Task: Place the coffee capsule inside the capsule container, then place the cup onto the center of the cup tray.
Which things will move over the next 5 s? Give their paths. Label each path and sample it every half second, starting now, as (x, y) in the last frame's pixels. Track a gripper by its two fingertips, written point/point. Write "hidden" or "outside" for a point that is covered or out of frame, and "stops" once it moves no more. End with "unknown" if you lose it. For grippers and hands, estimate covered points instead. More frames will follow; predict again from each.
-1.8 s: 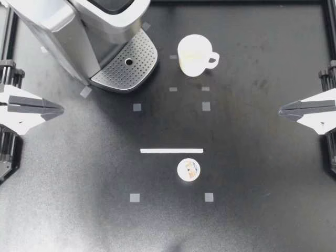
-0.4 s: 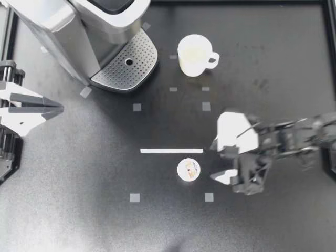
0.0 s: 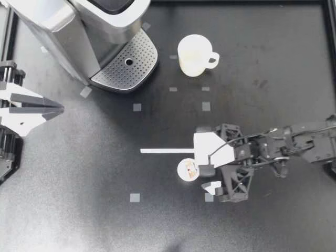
white coffee capsule: (188, 170) (188, 170) (188, 170) (188, 170) (187, 169) (184, 167) (184, 158) (184, 151) (187, 148) stops
robot's left gripper: (56, 105)/(56, 113) (56, 105)/(56, 113) (57, 106)/(56, 113) (57, 106)/(56, 114) (57, 106)/(56, 114) (63, 104)/(63, 111) (102, 89)/(102, 96) (102, 68)/(104, 75) (114, 45)/(116, 51) (122, 47)/(122, 51) (124, 45)/(124, 48)
robot's right gripper: (205, 190)/(203, 150) (198, 191)/(196, 152) (191, 188)/(188, 148) (191, 187)/(188, 149) (191, 185)/(188, 152) (185, 180)/(184, 155) (188, 167)/(188, 140) (190, 162)/(190, 135) (193, 159)/(193, 133) stops

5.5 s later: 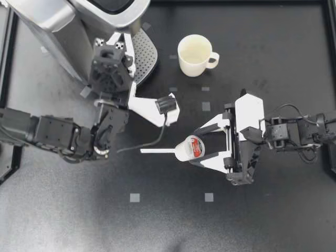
white coffee capsule: (190, 149) (190, 149) (189, 148) (185, 145) (183, 137) (180, 118) (167, 78) (155, 38) (144, 6) (137, 8) (132, 9)
silver coffee machine lid: (111, 9) (109, 6) (106, 4) (102, 3) (97, 2) (92, 1) stops
robot's left gripper: (121, 26)/(122, 30) (116, 14)/(117, 18) outside outside outside outside outside outside outside stops
robot's right gripper: (194, 160)/(195, 134) (194, 160)/(195, 134) (194, 159)/(195, 134) (188, 157)/(189, 131) (189, 155)/(189, 128) (190, 136)/(191, 108) (178, 56)/(186, 25) (158, 21)/outside (145, 19)/outside (138, 19)/outside (132, 22)/outside

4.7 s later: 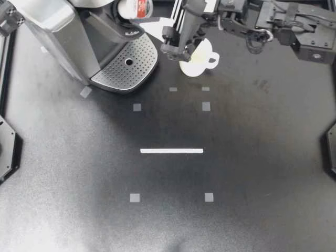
white coffee capsule: (135, 8) (132, 9) (130, 10) (129, 11) (128, 10) (127, 9) hidden hidden hidden hidden hidden
silver coffee machine lid: (92, 1) (92, 1) (92, 1) (92, 1) (93, 1) (98, 3) (107, 7) (109, 8) stops
robot's left gripper: outside outside outside outside outside outside outside outside (116, 4)/(119, 10) outside outside
robot's right gripper: (136, 20)/outside (131, 22)/outside (129, 27)/outside (151, 23)/outside (193, 21)/outside (207, 19)/outside (217, 19)/outside (222, 21)/outside (224, 24)/outside (208, 27)/outside (221, 26)/outside

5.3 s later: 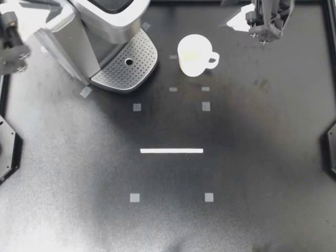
cream cup: (196, 55) (196, 55) (196, 55) (196, 55) (196, 55) (196, 55) (194, 55) (180, 53) (150, 51) (139, 50) (136, 51)
robot's left gripper: (50, 7)/(54, 15) (38, 4)/(41, 11) (38, 1)/(41, 8) (38, 3)/(42, 10) (39, 4)/(43, 11) (39, 3)/(42, 11) (39, 3)/(43, 11) (37, 4)/(41, 11) (35, 5)/(39, 12) stops
robot's right gripper: (224, 27)/outside (221, 41)/(223, 17) (219, 48)/(224, 26) (215, 58)/(218, 37) (213, 64)/(216, 42) (211, 68)/(214, 47) (211, 59)/(212, 55) (198, 55)/(198, 51) (167, 53)/(167, 49) (157, 51)/(157, 48) (152, 53)/(152, 49)

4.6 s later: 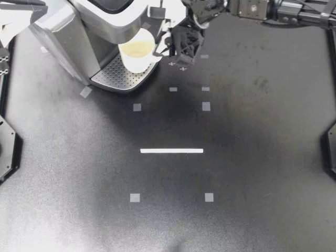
robot's left gripper: (35, 6)/(39, 13) (35, 7)/(39, 14) (35, 7)/(39, 14) (39, 8)/(43, 15) outside outside outside outside outside outside outside
robot's right gripper: (156, 51)/(157, 48) (152, 53)/(152, 49) (150, 61)/(152, 39) (157, 63)/(159, 40) (178, 61)/(180, 45) (196, 57)/(198, 47) (200, 57)/(202, 47) stops

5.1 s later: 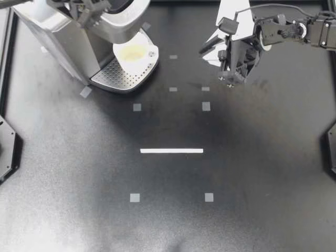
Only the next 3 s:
robot's left gripper: outside outside outside outside (123, 43)/(124, 50) (122, 65)/(122, 72) (120, 72)/(121, 79)
robot's right gripper: (201, 58)/(204, 48) (201, 59)/(204, 49) (204, 62)/(207, 53) (202, 62)/(204, 52) (215, 76)/(219, 65) (224, 90)/(227, 81) (223, 81)/(224, 76)

